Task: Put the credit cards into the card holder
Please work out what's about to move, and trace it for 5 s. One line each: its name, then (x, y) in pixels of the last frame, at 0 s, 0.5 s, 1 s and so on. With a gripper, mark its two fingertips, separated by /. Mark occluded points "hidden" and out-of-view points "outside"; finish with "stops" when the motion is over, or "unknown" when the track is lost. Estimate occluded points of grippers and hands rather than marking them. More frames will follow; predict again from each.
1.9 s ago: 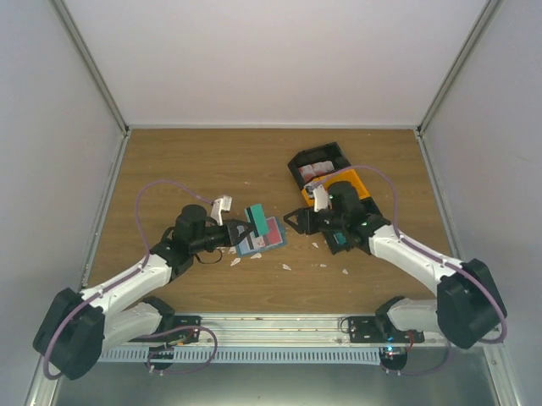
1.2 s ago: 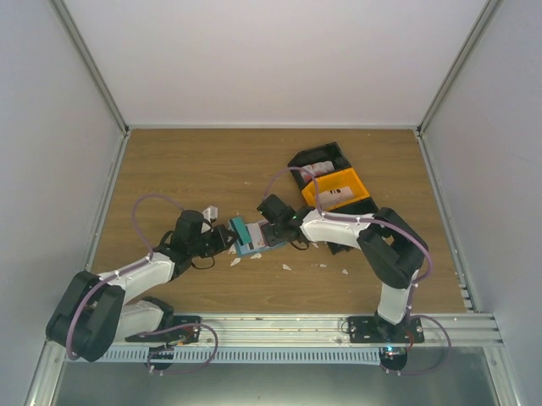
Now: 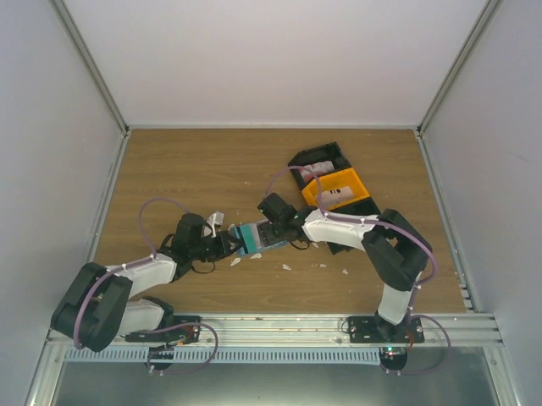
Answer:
blue card holder: (261, 237) (261, 237) (261, 236) (261, 236) (262, 236) (262, 237) (263, 238) (263, 239) (261, 242) (256, 245) (254, 245)
teal credit card: (246, 239) (250, 235) (253, 236) (257, 237) (261, 235) (266, 233) (271, 233) (272, 233) (270, 234) (265, 234) (262, 235)
robot's left gripper: (242, 243)/(242, 242) (245, 239)/(246, 239) (249, 240)/(249, 240) (252, 242)/(252, 241) (256, 240)/(256, 240) (261, 239)/(262, 238) (265, 238)/(266, 237) (269, 238)/(270, 237) (265, 241)/(274, 238) (256, 244)/(272, 239) (248, 246)/(263, 241)
robot's right gripper: (263, 234)/(283, 226) (272, 231)/(288, 226) (275, 233)/(288, 229) (275, 232)/(286, 230) (275, 233)/(284, 231) (275, 232)/(284, 231) (275, 234)/(288, 232) (275, 235)/(288, 233) (275, 236)/(290, 233) (276, 232)/(294, 228) (263, 241)/(284, 230)

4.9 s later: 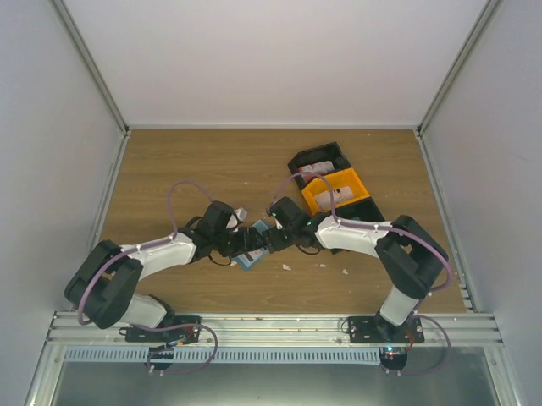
blue card holder: (254, 245) (252, 246) (252, 244) (256, 241) (257, 239) (258, 239) (259, 238) stops
robot's left gripper: (250, 247)/(266, 241) (232, 245)/(245, 239) (229, 251)/(241, 246) (234, 249)/(244, 244) (236, 243)/(243, 239) (237, 244)/(244, 240) (238, 245)/(245, 241) (239, 245)/(246, 241) (242, 243)/(248, 239) (244, 243)/(251, 240) (250, 239)/(256, 236)
robot's right gripper: (264, 241)/(285, 231) (255, 250)/(273, 235) (259, 245)/(274, 236) (264, 241)/(282, 238) (261, 235)/(270, 231) (257, 243)/(262, 241) (261, 239)/(264, 238) (264, 237)/(265, 237) stops

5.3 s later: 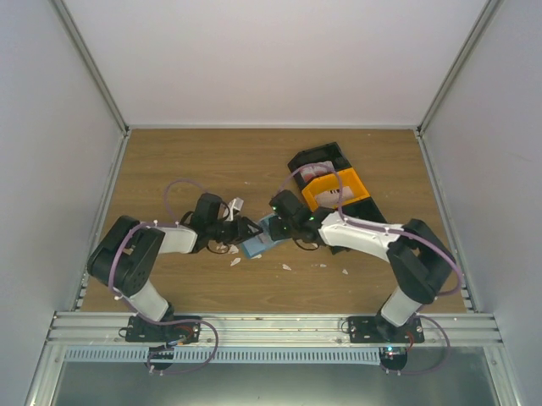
robot's left gripper: (256, 233)/(262, 230) (264, 225)/(274, 220) (264, 226)/(272, 222) (277, 225)/(285, 222) stops
robot's right gripper: (274, 226)/(278, 225) (307, 211)/(319, 211) (325, 219)/(343, 219) (320, 226)/(336, 225) (316, 228)/(330, 227) (320, 225)/(329, 225) (321, 230)/(337, 230) (320, 232)/(330, 231) stops

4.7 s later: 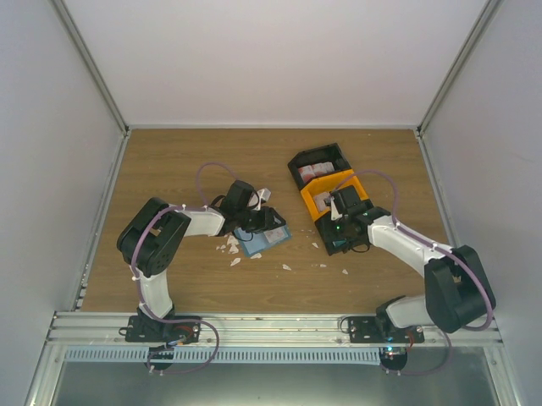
teal credit card: (343, 237) (339, 237) (331, 227) (320, 209) (286, 211) (281, 211) (276, 211) (276, 211) (269, 211) (247, 224) (238, 236)
teal credit card: hidden hidden hidden (322, 209) (289, 211) (286, 209) (284, 209) (283, 208) (294, 193) (282, 211) (270, 223)
robot's left gripper: (277, 225)/(285, 223) (277, 225)/(285, 223) (278, 222)/(287, 219) (274, 215)/(287, 213) (276, 218)/(282, 218) (280, 215)/(280, 215) (278, 215)/(278, 215) (276, 214)/(276, 214) (269, 212)/(269, 212) (246, 224)/(246, 224) (239, 241)/(240, 241)
robot's right gripper: (323, 231)/(329, 231) (324, 231)/(328, 231) (334, 224)/(334, 224) (323, 207)/(323, 207) (290, 208)/(290, 208) (286, 207)/(286, 206) (290, 207)/(291, 206) (288, 207)/(288, 207) (304, 189)/(304, 189) (288, 202)/(288, 202) (271, 222)/(271, 222)

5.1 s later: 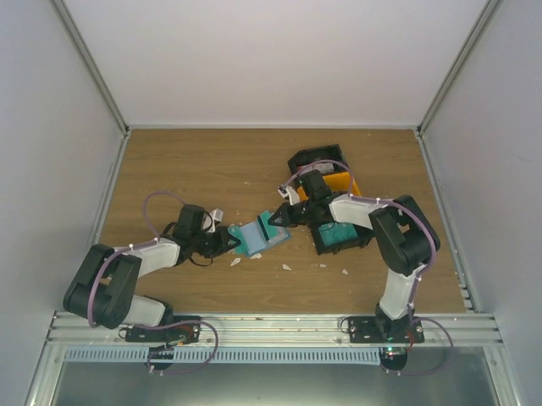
teal credit card: (268, 225) (266, 229) (264, 232) (267, 234) (263, 235) (258, 236) stops
robot's right gripper: (269, 223)/(269, 223) (268, 225)/(268, 225) (265, 229)/(266, 229) (270, 232)/(270, 232) (266, 234)/(266, 234) (260, 233)/(261, 234) (256, 233)/(257, 233) (252, 231)/(258, 232) (249, 232)/(258, 230) (255, 224)/(268, 220) (272, 224)/(286, 220)

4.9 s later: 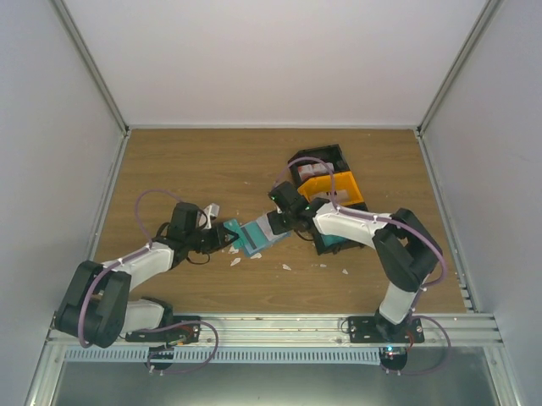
teal credit card: (235, 233) (243, 228) (250, 233) (255, 236) (256, 234) (256, 233) (258, 232) (259, 233) (261, 232) stops
robot's left gripper: (237, 236)/(237, 236) (245, 229)/(246, 229) (252, 235)/(253, 234) (258, 237)/(259, 236) (259, 235)/(259, 234) (258, 233)/(258, 232) (260, 232)/(261, 231) (260, 234)/(260, 233) (262, 233)/(263, 232) (265, 231)/(266, 230) (264, 235)/(269, 229)
robot's right gripper: (271, 222)/(285, 217) (276, 231)/(290, 227) (277, 228)/(290, 225) (279, 226)/(288, 225) stops

